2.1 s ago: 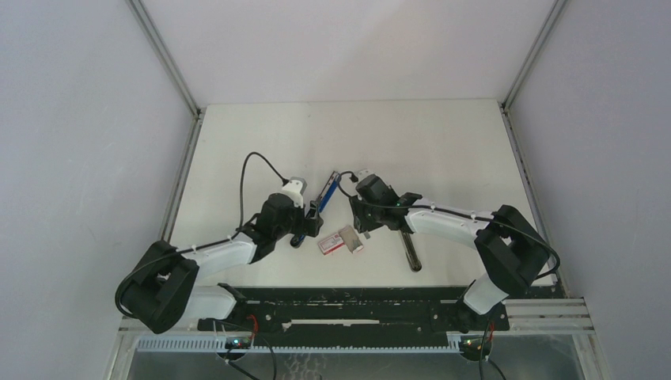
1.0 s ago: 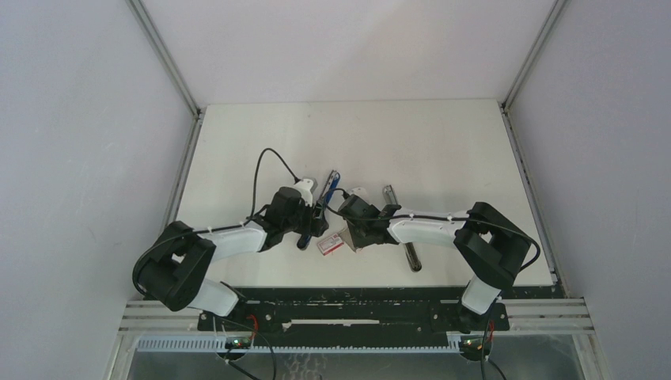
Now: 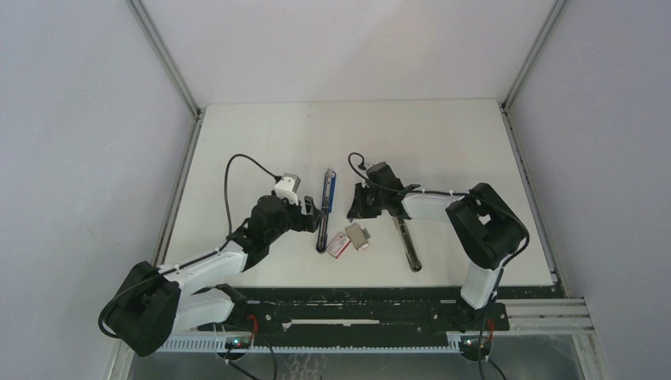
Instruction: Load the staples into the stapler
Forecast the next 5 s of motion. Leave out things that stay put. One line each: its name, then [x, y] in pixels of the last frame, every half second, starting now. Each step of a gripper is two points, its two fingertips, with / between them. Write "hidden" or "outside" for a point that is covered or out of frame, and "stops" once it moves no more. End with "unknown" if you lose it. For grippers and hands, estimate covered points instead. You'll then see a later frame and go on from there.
silver staple strip: [351, 219] [352, 216] [357, 213] [365, 214] [365, 214] [365, 214] hidden hidden hidden hidden hidden
robot's left gripper: [302, 207]/[323, 212] [302, 208]/[323, 213] [302, 208]/[323, 213] [302, 208]/[323, 213] [323, 212]/[342, 219] [360, 205]/[374, 211] [362, 212]/[370, 216] [366, 215]/[368, 215] [344, 205]/[345, 206] [338, 209]/[339, 209] [343, 210]/[345, 213]
robot's right gripper: [350, 215]/[351, 215] [350, 210]/[353, 210] [358, 205]/[362, 205] [367, 207]/[373, 206] [375, 198]/[383, 197] [390, 200]/[399, 200] [393, 201]/[402, 201] [395, 203]/[403, 203] [400, 201]/[408, 202] [405, 202]/[414, 203] [407, 203]/[416, 203]

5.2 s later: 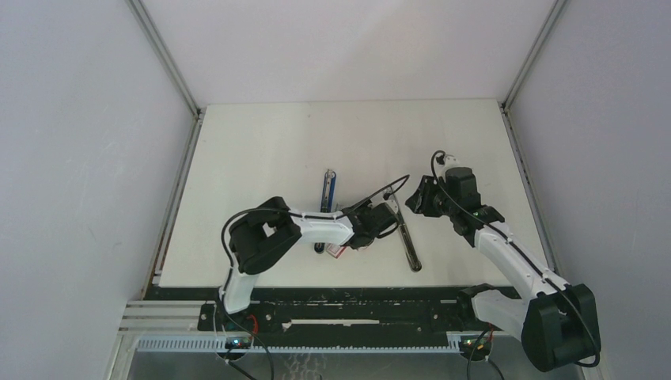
robot's left gripper: [345, 210]/[348, 215] [342, 199]/[355, 209] [337, 202]/[348, 207] [335, 204]/[343, 207] [336, 206]/[342, 207] [338, 209]/[339, 209] [349, 218]/[350, 218] [364, 209]/[365, 210] stops
robot's right gripper: [408, 202]/[416, 203] [408, 201]/[417, 202] [409, 201]/[418, 202] [409, 202]/[418, 203] [409, 202]/[419, 203] [410, 203]/[420, 203] [396, 206]/[404, 206] [386, 207]/[391, 204] [370, 210]/[371, 205] [364, 206]/[364, 202] [363, 205]/[363, 203]

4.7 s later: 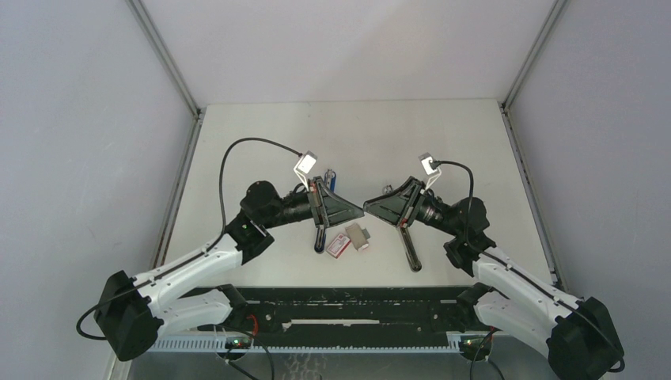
blue stapler: [326, 211] [326, 211] [326, 211] [326, 211] [338, 218] [348, 222] stops
red and white staple box sleeve: [339, 245] [339, 245] [339, 245] [339, 245] [351, 249] [362, 255] stops
robot's left gripper: [363, 211]/[363, 211] [359, 209]/[363, 215] [308, 221]/[328, 220] [311, 222]/[330, 221] [333, 230]/[343, 232] [345, 235]/[361, 237] [293, 205]/[314, 202] [275, 203]/[298, 201] stops
robot's right gripper: [363, 206]/[364, 203] [363, 204]/[364, 203] [374, 207]/[375, 206] [379, 213]/[381, 212] [380, 215]/[382, 214] [376, 210]/[379, 209] [356, 204]/[359, 203] [349, 205]/[352, 204] stops

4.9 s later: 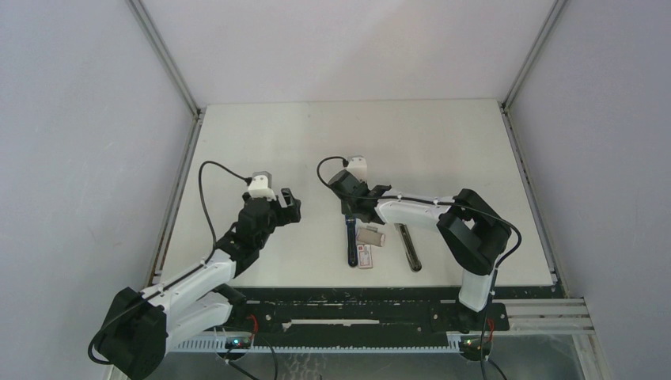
robot's right gripper: [349, 204]/[352, 204] [349, 202]/[353, 201] [350, 202]/[353, 202] [347, 201]/[350, 201] [348, 200]/[351, 200] [349, 202]/[352, 201] [348, 202]/[353, 202] [346, 199]/[356, 198] [374, 224]/[383, 221] [372, 226]/[377, 225] [376, 224]/[377, 224]

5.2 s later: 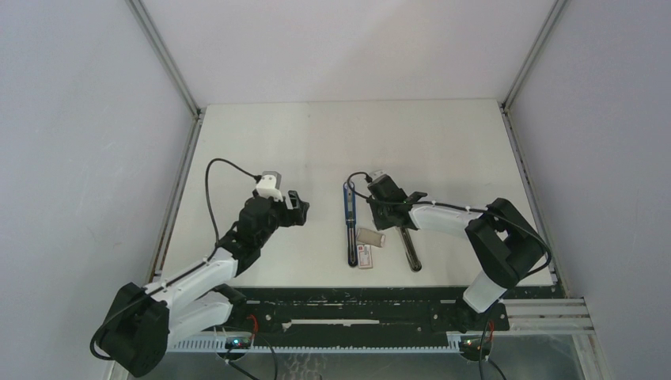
silver staple strip: hidden [377, 224] [377, 224] [377, 224] [377, 222] [373, 214] [362, 206] [351, 212] [347, 216] stops
robot's left gripper: [285, 202]/[307, 203] [298, 197]/[317, 202] [298, 201]/[317, 205] [298, 201]/[317, 206] [297, 202]/[316, 206] [305, 200]/[321, 204] [335, 209]/[343, 217] [349, 217]/[350, 223] stops
robot's right gripper: [379, 221]/[380, 221] [380, 210]/[384, 209] [371, 218]/[383, 215] [374, 217]/[381, 215] [375, 218]/[378, 217] [370, 205]/[372, 204] [356, 199]/[357, 198] [344, 206]/[345, 205] [341, 211]/[342, 210] [341, 211]/[341, 210] [345, 210]/[348, 203]

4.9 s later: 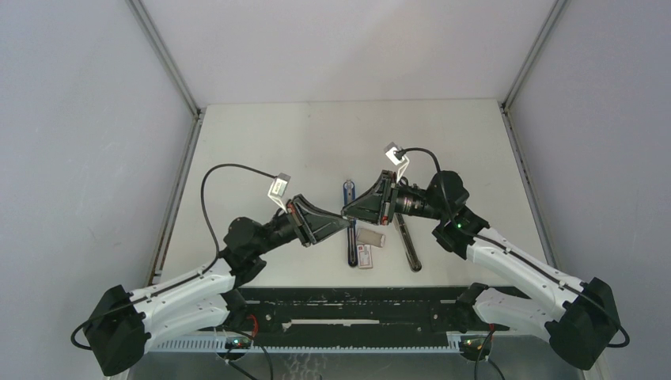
silver staple strip: [345, 217] [340, 220] hidden hidden hidden hidden [329, 245] hidden hidden hidden hidden
robot's left gripper: [349, 219]/[349, 220] [337, 230]/[338, 230] [320, 245]/[322, 245] [320, 249]/[323, 249] [324, 250]/[334, 251] [318, 241]/[335, 243] [266, 209]/[289, 204] [263, 208]/[286, 203] [262, 207]/[285, 201] [256, 206]/[279, 199] [255, 206]/[279, 199]
robot's right gripper: [341, 211]/[342, 209] [361, 199]/[372, 191] [375, 211]/[390, 205] [376, 214]/[391, 209] [374, 216]/[390, 211] [357, 225]/[371, 219] [324, 236]/[335, 226] [321, 246]/[329, 236] [326, 246]/[329, 243] [334, 220]/[336, 219] [343, 193]/[346, 192]

